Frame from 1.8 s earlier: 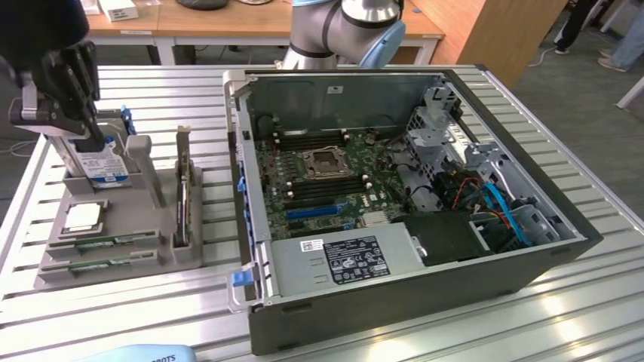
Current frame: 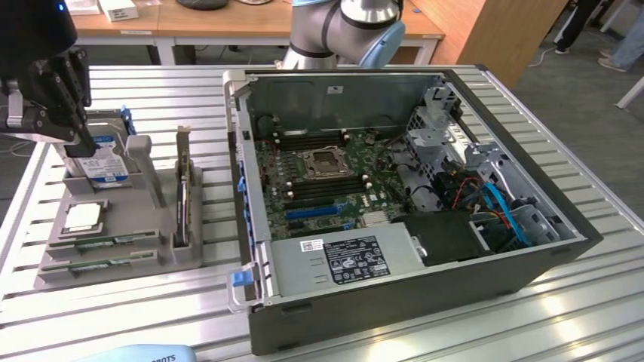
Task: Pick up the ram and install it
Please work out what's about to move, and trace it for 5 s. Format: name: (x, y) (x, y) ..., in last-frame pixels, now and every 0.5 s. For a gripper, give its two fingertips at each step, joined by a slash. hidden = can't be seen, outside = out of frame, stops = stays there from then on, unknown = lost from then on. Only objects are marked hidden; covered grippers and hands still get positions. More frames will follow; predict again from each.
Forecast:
gripper: (85, 153)/(85, 153) (85, 153)/(85, 153) (85, 153)/(85, 153) (86, 151)/(84, 156) (87, 147)/(82, 160) (90, 152)/(84, 164) (93, 157)/(87, 170) (95, 162)/(90, 175) (97, 166)/(92, 179) (99, 170)/(94, 183) (100, 173)/(95, 186)

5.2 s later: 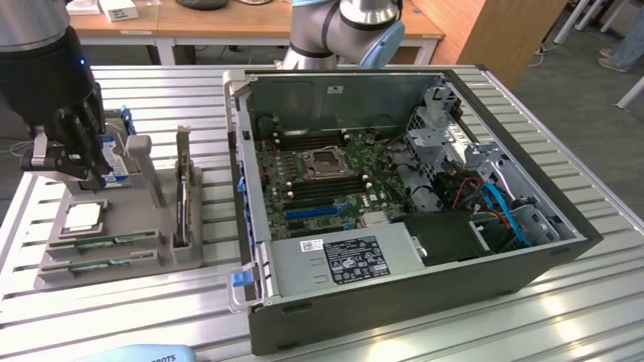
gripper: (100, 174)/(95, 187) (101, 176)/(96, 189) (101, 176)/(96, 189) (101, 178)/(96, 191) (101, 181)/(96, 193) (102, 183)/(97, 196) (102, 185)/(98, 198) stops

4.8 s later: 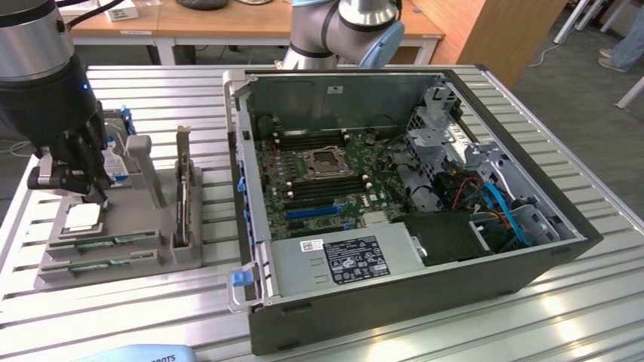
gripper: (102, 188)/(97, 200) (101, 191)/(96, 203) (101, 192)/(96, 205) (101, 193)/(97, 205) (103, 195)/(98, 207) (106, 202)/(102, 214) (106, 203)/(102, 215) (106, 206)/(102, 218) (105, 207)/(101, 220) stops

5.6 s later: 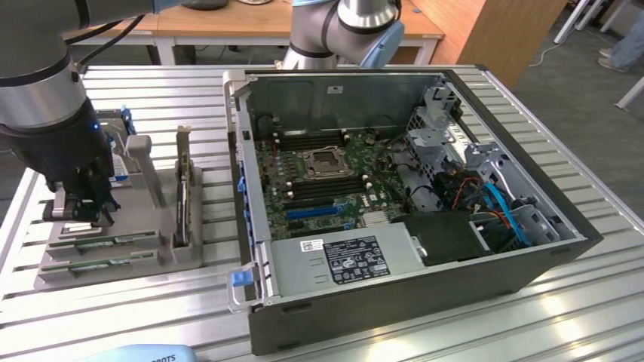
gripper: (108, 212)/(104, 225) (108, 215)/(104, 227) (107, 219)/(103, 231) (106, 223)/(102, 236) (107, 224)/(102, 237) (108, 226)/(104, 239) (109, 229)/(105, 242) stops

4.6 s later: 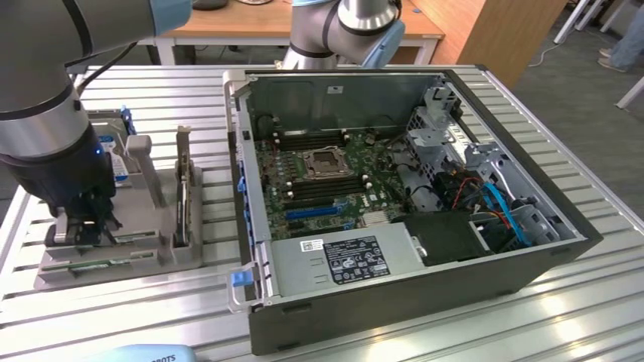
gripper: (110, 232)/(106, 245) (111, 234)/(107, 247) (112, 235)/(108, 248) (112, 237)/(108, 250) (111, 241)/(107, 254) (113, 243)/(109, 256) (113, 244)/(109, 257) (113, 245)/(110, 258) (114, 246)/(110, 259) stops

